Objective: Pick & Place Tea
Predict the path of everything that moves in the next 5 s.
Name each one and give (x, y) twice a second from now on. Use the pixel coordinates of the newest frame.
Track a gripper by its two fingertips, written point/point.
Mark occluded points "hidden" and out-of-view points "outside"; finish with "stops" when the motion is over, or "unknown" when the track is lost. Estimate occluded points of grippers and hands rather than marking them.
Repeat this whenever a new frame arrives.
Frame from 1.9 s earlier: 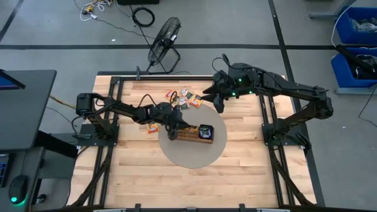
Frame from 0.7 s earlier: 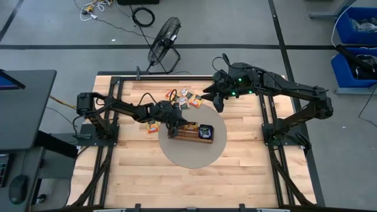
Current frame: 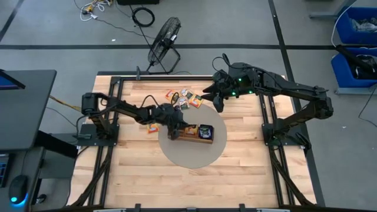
yellow tea packet: (153, 127) (153, 127) (153, 127) (153, 127) (153, 127) (153, 127) (151, 125) (151, 124) (151, 120) (161, 99) (171, 88)
robot's left gripper: (189, 126)/(189, 126) (189, 122)/(190, 123) (190, 121)/(190, 125) (180, 107)/(183, 113) (145, 114)/(151, 118) (144, 118)/(153, 123) (146, 120)/(152, 124) (150, 121)/(150, 122) (151, 116)/(151, 116) (159, 84)/(159, 84) (173, 85)/(174, 85)
robot's right gripper: (201, 97)/(203, 92) (201, 97)/(203, 92) (201, 97)/(203, 92) (201, 97)/(203, 92) (201, 97)/(203, 91) (201, 97)/(203, 91) (201, 97)/(203, 91) (201, 97)/(203, 91) (201, 97)/(203, 91) (191, 96)/(193, 92) (183, 90)/(186, 87)

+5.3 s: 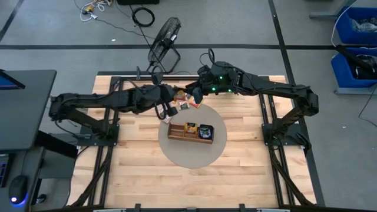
yellow tea packet: (178, 91) (181, 91) (182, 90) (183, 87) (182, 84) (181, 89) (181, 89) (181, 89) (182, 90) (184, 93) (187, 98)
robot's left gripper: (180, 88)/(180, 88) (182, 86)/(182, 86) (182, 86)/(182, 86) (174, 77)/(178, 83) (172, 77)/(175, 87) (174, 80)/(175, 90) (177, 86)/(177, 88) (177, 87)/(177, 87) (177, 87)/(177, 87) (181, 93)/(181, 93) (186, 98)/(186, 98)
robot's right gripper: (183, 90)/(186, 87) (183, 91)/(186, 88) (185, 89)/(185, 89) (188, 88)/(188, 88) (186, 83)/(186, 83) (185, 89)/(185, 89) (185, 89)/(185, 89) (185, 90)/(185, 89) (188, 93)/(189, 84) (195, 92)/(196, 82) (194, 100)/(195, 90)

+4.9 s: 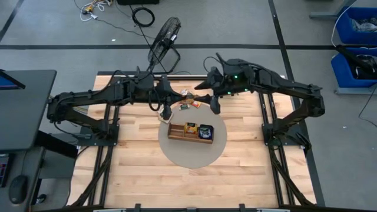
yellow tea packet: (187, 98) (188, 99) (187, 100) (191, 104) (190, 120) (191, 125) stops
robot's left gripper: (186, 98)/(186, 98) (186, 98)/(186, 98) (185, 98)/(185, 98) (183, 96)/(183, 99) (179, 88)/(180, 92) (179, 88)/(180, 92) (179, 88)/(180, 92) (179, 88)/(180, 91) (179, 88)/(180, 92) (170, 83)/(173, 85) (167, 86)/(175, 90)
robot's right gripper: (194, 99)/(195, 89) (191, 104)/(191, 94) (190, 98)/(191, 97) (194, 102)/(194, 102) (191, 118)/(191, 118) (193, 122)/(193, 122) (193, 126)/(193, 126) (193, 128)/(193, 128) (192, 128)/(193, 125) (189, 115)/(190, 110) (189, 116)/(190, 111)

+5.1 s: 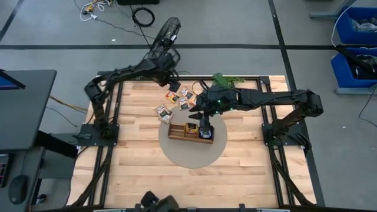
yellow tea packet: (173, 96) (173, 96) (172, 96) (171, 95) (171, 94) hidden (182, 62) (185, 65) (187, 68) (189, 84) (190, 101)
robot's left gripper: (166, 84)/(175, 89) (166, 90)/(174, 95) (166, 96)/(173, 102) (167, 98)/(169, 99) (169, 93)/(169, 94) (176, 73)/(176, 73) (185, 67)/(185, 67) (188, 72)/(188, 72) (188, 72)/(188, 72) (175, 68)/(177, 69) (159, 59)/(161, 61)
robot's right gripper: (189, 117)/(190, 112) (189, 121)/(189, 115) (188, 120)/(189, 114) (188, 118)/(189, 112) (188, 117)/(190, 111) (186, 92)/(190, 87) (187, 79)/(192, 74) (188, 76)/(194, 70) (190, 74)/(190, 74) (196, 75)/(196, 75) (195, 104)/(195, 104)

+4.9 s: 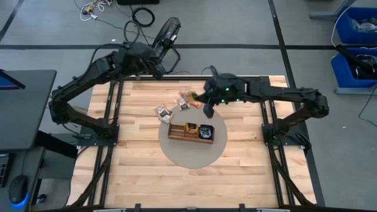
yellow tea packet: (190, 96) (189, 116) (190, 126) (190, 129) stops
robot's left gripper: (160, 59)/(162, 61) (157, 63)/(160, 65) (154, 67)/(157, 69) stops
robot's right gripper: (195, 98)/(195, 98) (195, 114)/(195, 114) (194, 127)/(194, 127) (196, 127)/(196, 127) (196, 128)/(196, 128) (195, 129)/(195, 129) (195, 130)/(195, 129) (195, 126)/(195, 119) (190, 104)/(193, 96) (196, 99)/(200, 92) (196, 103)/(201, 97)

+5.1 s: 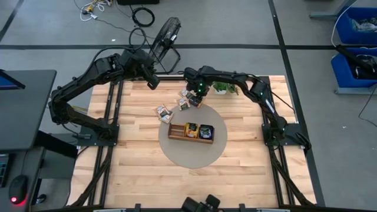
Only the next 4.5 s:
yellow tea packet: (196, 101) (195, 100) (194, 99) (194, 94) (185, 88) (177, 84) (177, 82) (176, 81) (177, 82) (180, 83)
robot's left gripper: (153, 68)/(156, 70) (154, 68)/(156, 70) (154, 68)/(156, 70) (154, 68)/(156, 70) (161, 67)/(164, 69) (167, 71)/(172, 75) (173, 77)/(179, 82) (173, 79)/(177, 82) (174, 80)/(174, 81) (176, 85)/(176, 85)
robot's right gripper: (197, 103)/(202, 97) (199, 104)/(202, 100) (200, 102)/(200, 101) (200, 92)/(200, 92) (187, 75)/(187, 75) (179, 84)/(179, 84) (178, 82)/(178, 82) (180, 80)/(180, 80) (180, 80)/(180, 79) (187, 80)/(191, 70)

